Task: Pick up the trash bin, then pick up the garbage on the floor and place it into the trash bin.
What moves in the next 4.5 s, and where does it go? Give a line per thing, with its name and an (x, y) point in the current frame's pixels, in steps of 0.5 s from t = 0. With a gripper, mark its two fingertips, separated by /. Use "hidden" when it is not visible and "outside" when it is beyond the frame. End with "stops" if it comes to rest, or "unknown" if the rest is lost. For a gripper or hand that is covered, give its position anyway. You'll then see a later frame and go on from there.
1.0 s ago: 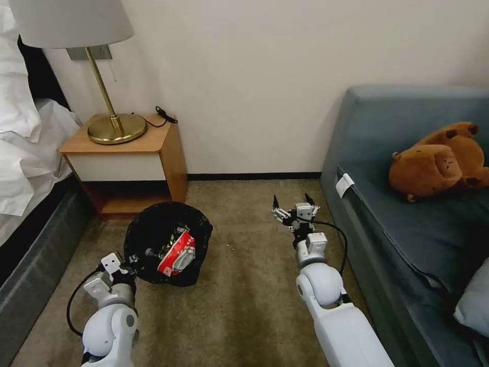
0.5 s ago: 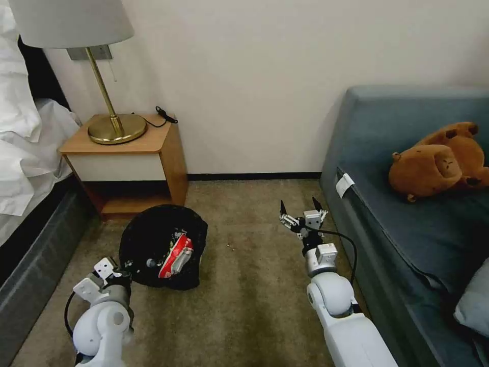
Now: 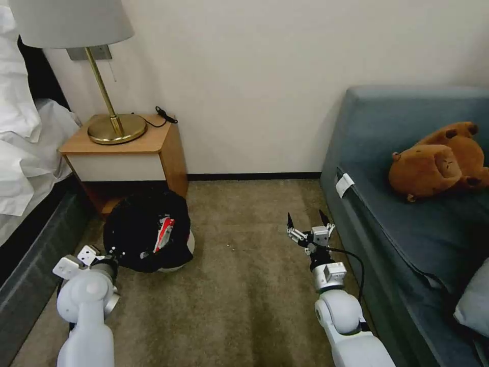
white trash bin with black liner: (149, 232) (144, 234) (143, 239) (146, 241) (151, 240) stops
robot's left gripper: (120, 252)/(120, 251) (114, 255)/(115, 255) (114, 260)/(115, 259) (111, 263)/(118, 251) (98, 267)/(116, 241) (82, 253)/(108, 231) (110, 224)/(141, 218) (138, 226)/(169, 225) (145, 235)/(175, 233) (145, 234)/(175, 233)
robot's right gripper: (320, 212)/(288, 215) (316, 219)/(285, 221) (314, 216)/(283, 220) (312, 219)/(281, 222) (312, 219)/(282, 222) (312, 218)/(281, 222) (316, 220)/(285, 223) (324, 219)/(293, 221) stops

